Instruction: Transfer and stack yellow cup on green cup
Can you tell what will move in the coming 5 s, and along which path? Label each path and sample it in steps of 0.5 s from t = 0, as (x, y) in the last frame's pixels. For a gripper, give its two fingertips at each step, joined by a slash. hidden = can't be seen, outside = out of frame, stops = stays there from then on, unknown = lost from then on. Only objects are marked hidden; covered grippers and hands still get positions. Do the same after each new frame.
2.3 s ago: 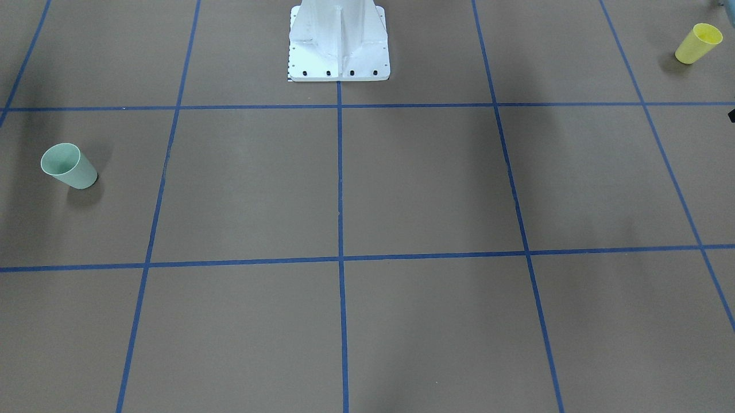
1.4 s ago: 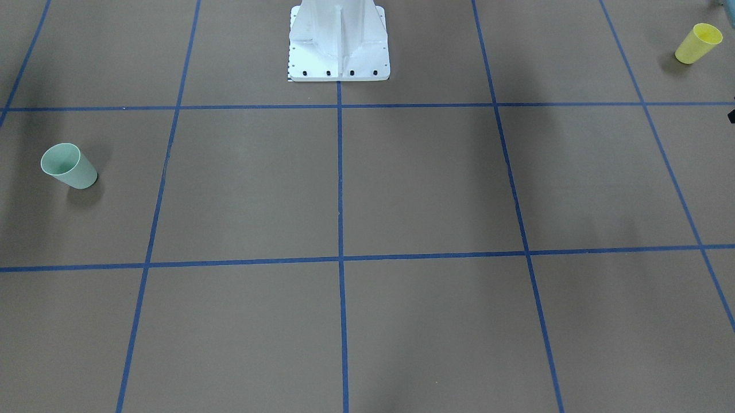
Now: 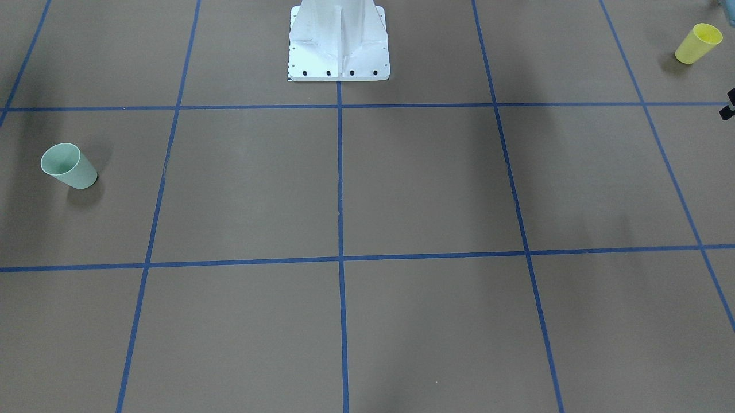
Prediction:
robot's left gripper: outside/(724, 117) outside/(726, 121) outside/(709, 138) (713, 120)/(700, 148) (697, 103)/(699, 136) (695, 73)/(709, 104) (698, 60)/(718, 86) (681, 49)/(700, 75) (682, 44)/(702, 68) (682, 42)/(704, 65) (679, 39)/(701, 61)

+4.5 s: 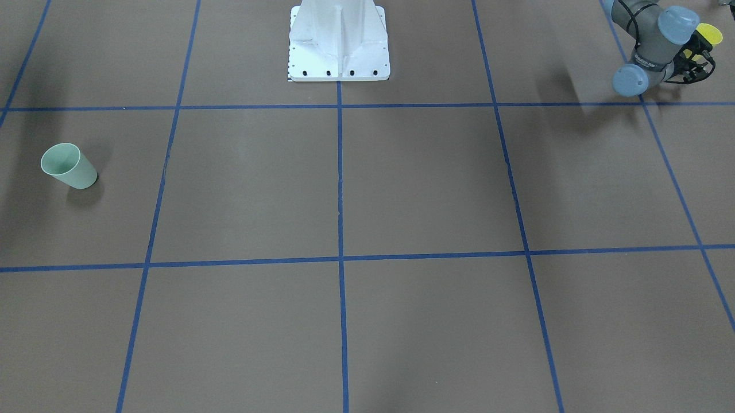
yellow cup: (698, 42) (698, 42) (698, 42) (699, 42) (700, 40) (702, 38) (718, 22) (715, 41) (707, 73) (693, 106) (621, 170)
robot's left gripper: (682, 42)/(704, 65) (679, 40)/(701, 62) (678, 37)/(700, 58) (682, 36)/(704, 57) (685, 37)/(706, 57) (689, 35)/(705, 51) (705, 21)/(719, 39) (708, 18)/(717, 39) (714, 45)/(716, 69) (695, 100)/(687, 125) (634, 170)/(614, 192)

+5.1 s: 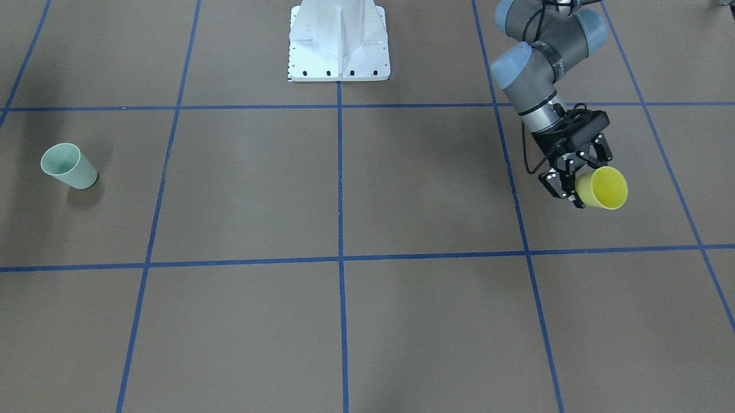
yellow cup: (601, 188) (556, 193) (512, 199) (464, 187) (417, 173) (382, 157) (366, 141) (363, 142) (357, 141) (349, 135) (355, 128)
robot's left gripper: (612, 186)/(588, 205) (548, 218)/(516, 225) (517, 214)/(484, 213) (478, 204)/(445, 197) (421, 191)/(392, 175) (381, 177)/(359, 154) (374, 167)/(357, 142) (382, 164)/(366, 140) (361, 167)/(346, 142) (355, 161)/(340, 136) (366, 158)/(352, 133)
robot's right gripper: outside outside outside outside outside (69, 172)/(22, 184) (189, 150)/(145, 162) (239, 127)/(196, 138) (276, 111)/(233, 123) (302, 100)/(261, 112) (316, 97)/(274, 110)

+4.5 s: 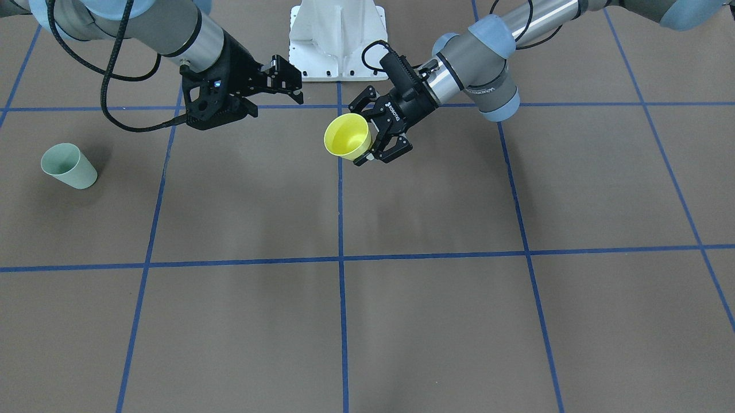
yellow cup: (349, 135) (355, 129) (360, 122) (362, 115) (355, 110) (350, 105) (347, 103) (344, 101) (336, 99) (325, 97) (315, 95)
robot's left gripper: (355, 162)/(340, 136) (365, 158)/(351, 134) (371, 148)/(357, 123) (368, 142)/(354, 117) (361, 135)/(348, 110) (354, 130)/(342, 105) (351, 128)/(338, 102) (350, 127)/(337, 101) (348, 126)/(335, 100) (352, 125)/(335, 89) (356, 121)/(339, 85)
robot's right gripper: (301, 100)/(259, 113) (315, 97)/(273, 110) (322, 99)/(280, 111) (339, 101)/(297, 116) (346, 104)/(304, 118) (348, 104)/(310, 113) (345, 99)/(313, 105) (336, 101)/(326, 103) (331, 102)/(326, 103) (331, 99)/(329, 100) (302, 98)/(300, 98)

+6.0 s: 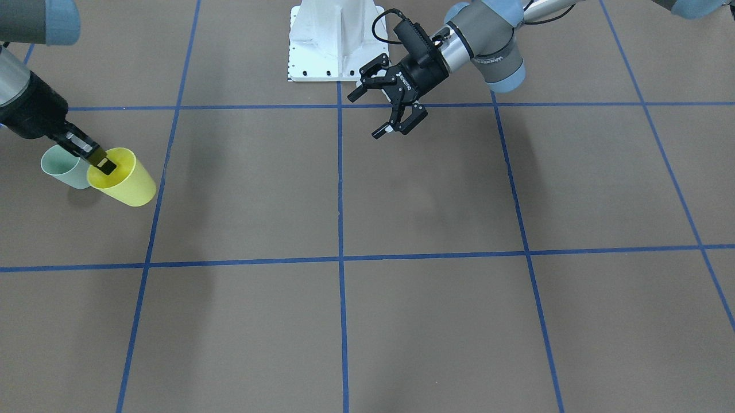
yellow cup: (123, 177) (95, 165) (67, 154) (39, 142) (42, 144) (46, 147) (58, 159) stops
robot's left gripper: (373, 135)/(351, 101) (376, 142)/(354, 109) (378, 145)/(355, 113) (382, 146)/(359, 114) (384, 146)/(361, 114) (385, 146)/(361, 114) (387, 147)/(362, 116) (389, 149)/(364, 117) (435, 189)/(403, 162) (565, 237)/(519, 220) (675, 215)/(622, 208)
robot's right gripper: (115, 170)/(114, 169) (15, 163)/(13, 162) (6, 139)/(5, 138) (25, 139)/(23, 138) (27, 140)/(26, 140) (31, 142)/(29, 141) (33, 143)/(30, 142) (40, 146)/(23, 141) (44, 160)/(14, 152) (45, 168)/(2, 159) (34, 180)/outside

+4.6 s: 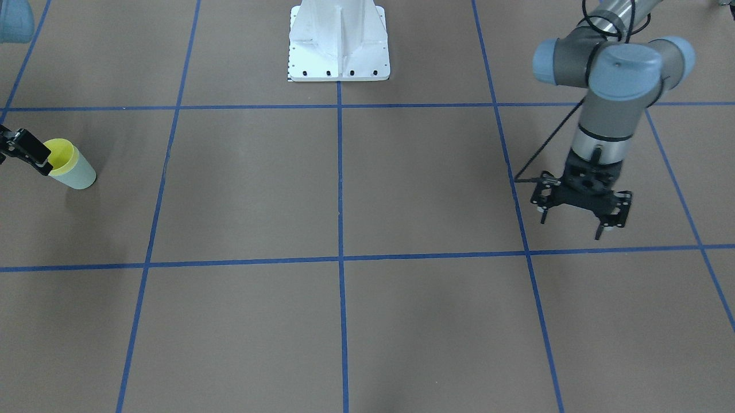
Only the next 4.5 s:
robot's left gripper: (594, 236)/(545, 221) (687, 207)/(634, 201) outside/(725, 156) outside outside outside outside stops
robot's right gripper: (47, 172)/(4, 163) (23, 180)/outside outside outside outside outside stops

